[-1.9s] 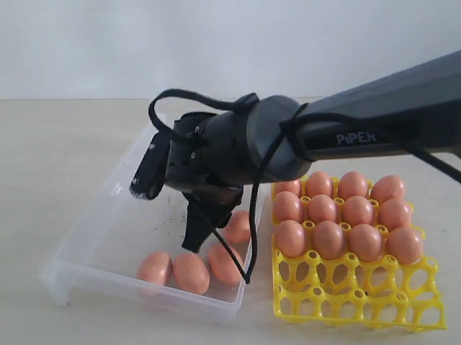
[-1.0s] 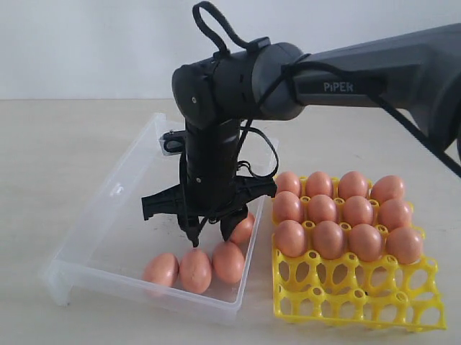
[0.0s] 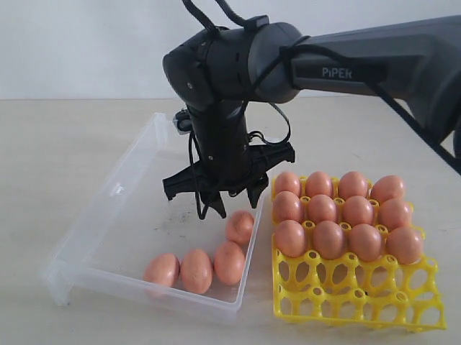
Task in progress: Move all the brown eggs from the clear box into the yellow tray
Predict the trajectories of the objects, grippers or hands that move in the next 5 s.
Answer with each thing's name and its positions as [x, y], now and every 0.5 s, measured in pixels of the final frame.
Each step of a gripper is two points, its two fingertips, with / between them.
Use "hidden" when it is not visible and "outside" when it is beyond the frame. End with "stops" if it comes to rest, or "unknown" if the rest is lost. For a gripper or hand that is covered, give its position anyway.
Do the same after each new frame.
brown egg: [240, 227] [240, 229] [242, 232] [227, 226] [187, 188] [163, 165] hidden [271, 179] [419, 119] [349, 171] [342, 190]
brown egg: [161, 274] [162, 275] [170, 278] [176, 280] [180, 280] stops
brown egg: [196, 271] [197, 272] [205, 276] [212, 275] [215, 275] stops
brown egg: [229, 263] [231, 264] [239, 267] [243, 264] [245, 262] stops
clear plastic box: [173, 218] [175, 219] [185, 224] stops
robot's right gripper: [220, 210]/[245, 202] [221, 227]/[245, 219] [212, 244]/[254, 229] [221, 239]/[245, 228] [167, 177]/[190, 165] [126, 175]/[153, 163] [228, 165]/[258, 155] [232, 221]/[261, 209] [444, 55]/outside [282, 184]/[313, 166] [331, 229]/[362, 218]

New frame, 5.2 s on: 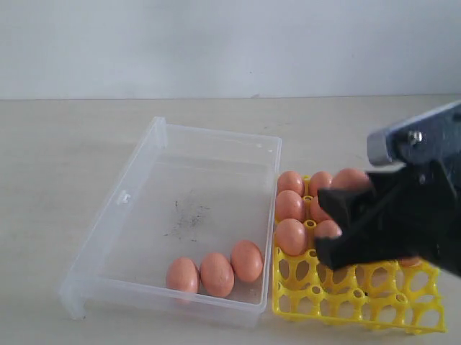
brown egg: [351, 192] [360, 124] [280, 184] [321, 225] [301, 247] [301, 253] [293, 252] [290, 253] [291, 255] [295, 261] [296, 263]
brown egg: [182, 280] [182, 280] [182, 280] [182, 280] [182, 280] [182, 280] [177, 279] [175, 278] [167, 278] [168, 277] [170, 276]
brown egg: [217, 275] [217, 275] [217, 275] [217, 275] [217, 275] [217, 275] [212, 275] [210, 275] [202, 276] stops
brown egg: [246, 261] [246, 261] [246, 261] [246, 261] [246, 261] [246, 261] [243, 262] [241, 262] [235, 263] stops
robot's right gripper: [324, 190]/[356, 175] [409, 215]/[441, 188] [254, 181]/[282, 162] [293, 226]/[319, 207] [271, 253]/[294, 233] [271, 262]/[294, 246] [266, 255]/[290, 243] [265, 257]/[289, 246] [260, 263]/[295, 248] [258, 223]/[296, 211] [232, 209]/[263, 195]

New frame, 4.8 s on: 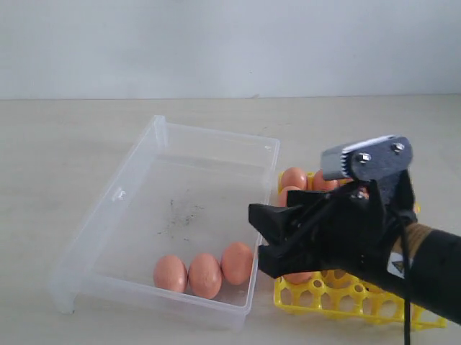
brown egg: [296, 263] [296, 263] [296, 263] [296, 263] [296, 263] [296, 263] [296, 263] [296, 263] [296, 263] [294, 262] [286, 257]
brown egg: [170, 276] [170, 276] [170, 276] [173, 239] [177, 203] [180, 166] [241, 197] [302, 228] [350, 253] [346, 258] [333, 258]
robot's right gripper: [252, 207]/[284, 195] [187, 184]/[229, 163] [136, 254]/[178, 236] [145, 285]/[182, 266] [126, 238]/[154, 221] [147, 172]/[178, 156] [322, 194]/[356, 185] [322, 238]/[354, 222] [320, 249]/[351, 234] [319, 254]/[349, 239] [309, 249]/[339, 237]

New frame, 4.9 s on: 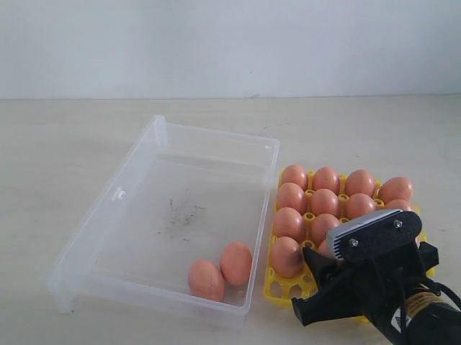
brown egg: [333, 257] [332, 259] [325, 264] stops
brown egg: [207, 281] [207, 281] [207, 281] [207, 281] [207, 281] [207, 281] [214, 282] [219, 283] hidden hidden hidden
brown egg: [236, 263] [236, 263] [236, 263] [236, 263] [236, 263] [236, 263] [242, 263] [245, 263] stops
robot's right gripper: [307, 251]/[337, 238] [303, 253]/[333, 240] [296, 244]/[335, 228] [203, 207]/[244, 183] [135, 220]/[175, 193] [173, 272]/[206, 244] [180, 291]/[211, 265] [174, 247]/[195, 229] [191, 196]/[216, 180] [310, 199]/[341, 190] [355, 243]/[386, 232]

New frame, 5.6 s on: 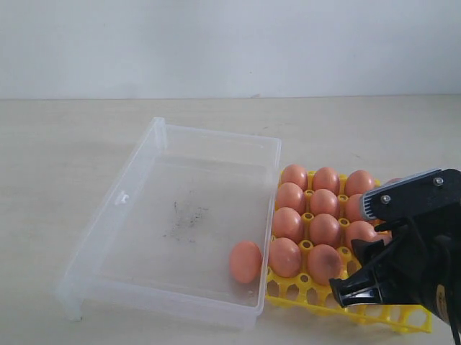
brown egg: [385, 250] hidden hidden [377, 140] [370, 188] [385, 229] [402, 250] [377, 257] [371, 261] [369, 263] [368, 266]
robot's right gripper: [355, 245]/[385, 234] [306, 228]/[335, 217] outside [382, 108]/[421, 93] [281, 218]/[309, 199] [368, 214]/[394, 207] [383, 235]/[410, 226] [360, 237]/[386, 228] [348, 241]/[372, 231] [346, 242]/[370, 233] [345, 248]/[369, 239]

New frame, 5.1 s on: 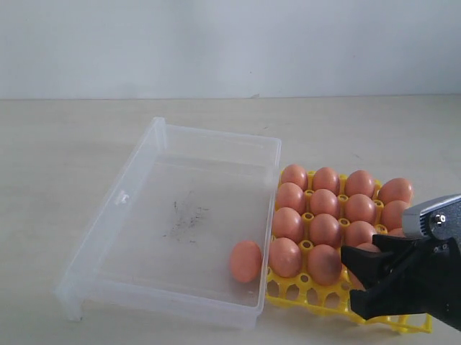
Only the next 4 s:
robot's right gripper: [345, 249]/[369, 239] [346, 251]/[374, 241] [343, 242]/[377, 231] [282, 202]/[309, 182] [199, 111]/[199, 110] outside [269, 175]/[270, 175] [186, 224]/[212, 216] [206, 246]/[239, 235]

